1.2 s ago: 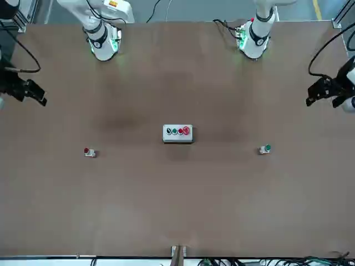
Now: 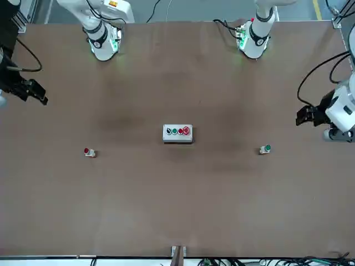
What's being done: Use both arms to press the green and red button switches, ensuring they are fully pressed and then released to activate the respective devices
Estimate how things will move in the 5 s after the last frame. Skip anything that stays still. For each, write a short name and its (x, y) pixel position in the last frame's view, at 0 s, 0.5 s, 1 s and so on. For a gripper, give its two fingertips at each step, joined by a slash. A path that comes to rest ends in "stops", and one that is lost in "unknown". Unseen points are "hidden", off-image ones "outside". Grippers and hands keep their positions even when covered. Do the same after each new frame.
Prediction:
left gripper: (45, 105)/(48, 100) (51, 129)/(53, 124) (59, 149)/(60, 145) (72, 157)/(74, 153) (82, 154)/(84, 151) (85, 154)/(86, 150) (88, 153)/(89, 150) (86, 155)/(88, 151) stops
right gripper: (297, 125)/(296, 121) (290, 134)/(289, 130) (282, 141)/(281, 138) (273, 146)/(272, 143) (268, 149)/(266, 146) stops

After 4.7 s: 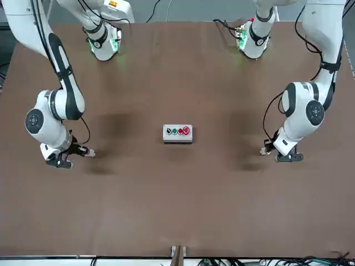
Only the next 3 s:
left gripper: (86, 155)/(89, 151) (86, 156)/(89, 151) (83, 156)/(85, 151) (80, 156)/(82, 152) (77, 156)/(78, 152) (69, 146)/(70, 142) (61, 136)/(63, 132)
right gripper: (268, 151)/(266, 148) (268, 149)/(266, 146) (280, 139)/(278, 136) (292, 129)/(290, 125) (304, 120)/(302, 115) (304, 118)/(302, 113) (305, 116)/(303, 111)

